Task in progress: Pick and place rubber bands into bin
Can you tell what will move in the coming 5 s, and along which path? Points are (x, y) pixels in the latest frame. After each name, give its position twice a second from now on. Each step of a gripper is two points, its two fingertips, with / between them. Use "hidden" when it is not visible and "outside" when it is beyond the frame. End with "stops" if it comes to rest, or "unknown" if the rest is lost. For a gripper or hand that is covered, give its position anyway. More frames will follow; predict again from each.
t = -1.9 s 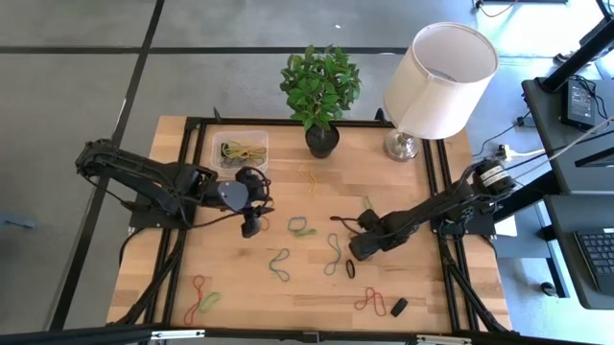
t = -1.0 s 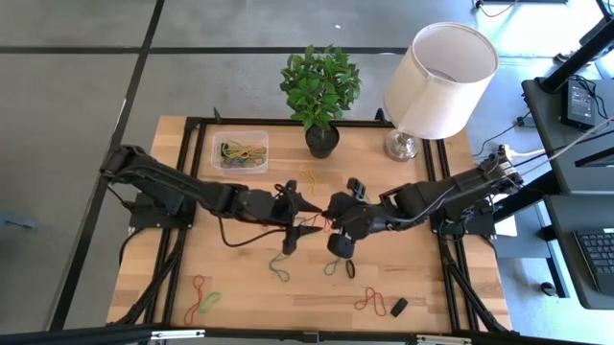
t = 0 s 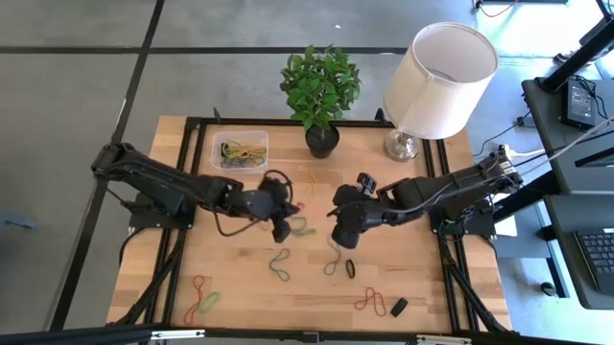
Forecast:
red rubber band: (297, 207) (280, 189) (263, 171) (250, 157) stops
robot's left gripper: (299, 210)/(299, 210) (252, 169)/(252, 169) (242, 150)/(242, 150) (244, 151)/(244, 151) (246, 150)/(250, 154) (250, 161)/(253, 165) (250, 216)/(250, 216) (242, 264)/(243, 264) (219, 289)/(221, 293) (212, 290)/(215, 296) (215, 292)/(215, 292)
robot's right gripper: (333, 214)/(338, 203) (330, 215)/(335, 203) (329, 216)/(334, 203) (329, 216)/(334, 204) (329, 216)/(334, 204) (328, 216)/(334, 204) (330, 223)/(334, 210) (364, 234)/(369, 222) (366, 242)/(370, 232) (363, 242)/(367, 232) (361, 243)/(365, 233)

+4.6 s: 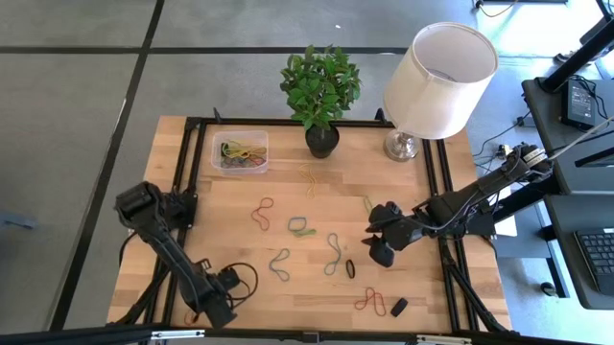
robot's left gripper: (212, 290)/(214, 295) (218, 285)/(218, 286) (233, 211)/(233, 211) (245, 147)/(246, 147) (241, 151)/(242, 151) (241, 149)/(244, 154) (256, 168)/(259, 174) (244, 215)/(248, 220) (213, 266)/(219, 270) (197, 289)/(203, 292) (195, 295)/(201, 299)
robot's right gripper: (363, 243)/(366, 233) (361, 243)/(365, 233) (356, 245)/(359, 235) (351, 229)/(356, 221) (349, 223)/(355, 217) (350, 222)/(357, 217) (374, 228)/(374, 227) (378, 219)/(378, 219) stops

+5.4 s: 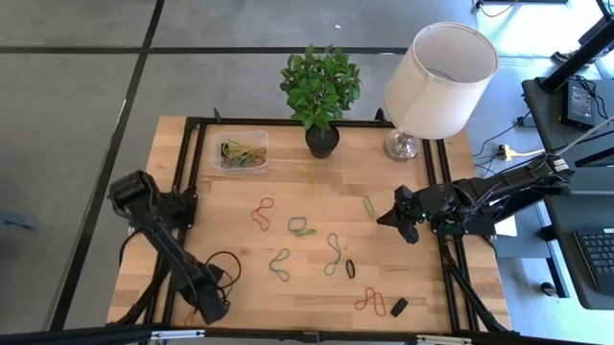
long red rubber band: (195, 299) (208, 294) (214, 291) (214, 291) (214, 291) hidden hidden hidden hidden (242, 156) (246, 154)
robot's left gripper: (205, 302)/(205, 302) (243, 243)/(244, 243) (251, 190)/(251, 191) (248, 217)/(248, 217) (232, 257)/(231, 260) (217, 276)/(212, 286) (218, 279)/(212, 288) (216, 280)/(216, 280) (232, 215)/(232, 215) (243, 147)/(243, 147) (243, 146)/(243, 147)
robot's right gripper: (377, 223)/(377, 222) (376, 223)/(376, 222) (371, 218)/(371, 217) (370, 214)/(370, 213) stops

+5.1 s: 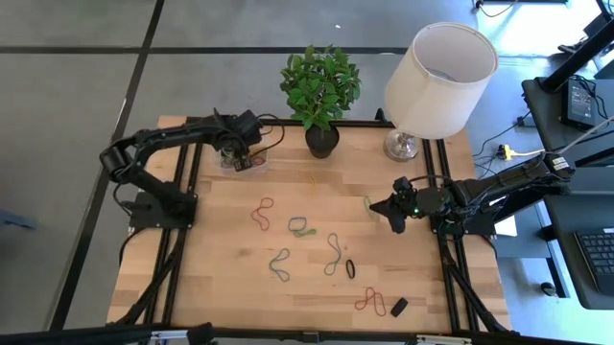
black rubber band: (350, 268) (350, 268) (350, 268) (350, 268) (350, 268) hidden hidden (291, 188) (278, 173) (279, 177) (281, 180)
robot's left gripper: (242, 145)/(243, 148) (245, 138)/(248, 145) (266, 192)/(266, 192) (271, 218)/(271, 218) (259, 215)/(259, 215) (246, 203)/(246, 203) (245, 203)/(245, 203) (254, 193)/(253, 201) (268, 178)/(268, 191) (285, 177)/(285, 189) (286, 183)/(287, 184)
robot's right gripper: (369, 208)/(370, 208) (369, 208)/(370, 208) (371, 210)/(372, 209) (368, 215)/(368, 214) (358, 233)/(358, 233) (352, 264)/(358, 262) (349, 267)/(349, 267) (307, 202)/(307, 202) (276, 165)/(276, 165) (277, 177)/(277, 177) (278, 179)/(278, 179)

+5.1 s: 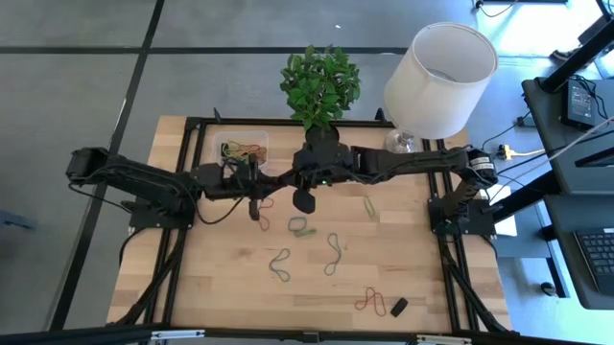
black rubber band: (281, 180) hidden hidden hidden hidden hidden hidden (226, 150) stops
robot's left gripper: (286, 184)/(287, 184) (286, 183)/(286, 183) (258, 156)/(258, 156) (236, 154)/(236, 154) (236, 156)/(239, 159) (237, 143)/(241, 148) (256, 165)/(256, 165) (289, 195)/(289, 196) (296, 210)/(297, 216) (296, 218)/(296, 218) (300, 212)/(301, 214)
robot's right gripper: (278, 179)/(278, 179) (279, 183)/(281, 177) (287, 183)/(289, 178) (286, 182)/(290, 177) (286, 186)/(290, 181) (310, 194)/(310, 194) (336, 208)/(336, 208) (364, 208)/(364, 208) (365, 212)/(365, 211) stops

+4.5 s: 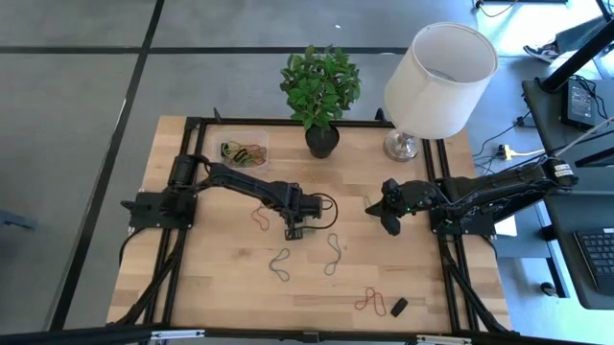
small blue rubber band: (297, 224) hidden hidden hidden hidden (237, 157) (238, 158) (238, 158) (237, 159) hidden hidden
robot's left gripper: (296, 218)/(296, 218) (300, 212)/(301, 214) (300, 213)/(301, 220) (298, 218)/(298, 219) (276, 189)/(276, 189) (252, 144)/(252, 144) (252, 152)/(252, 152) (250, 149)/(253, 154) (254, 133)/(258, 137) (288, 172)/(288, 172) (297, 197)/(297, 197)
robot's right gripper: (366, 212)/(366, 212) (366, 212)/(366, 212) (366, 212)/(366, 212) (366, 212)/(366, 212) (365, 209)/(365, 209) (363, 204)/(363, 204) (363, 199)/(364, 199) (364, 198)/(364, 198) (365, 198)/(365, 198) (364, 202)/(364, 201) (368, 196)/(368, 196)

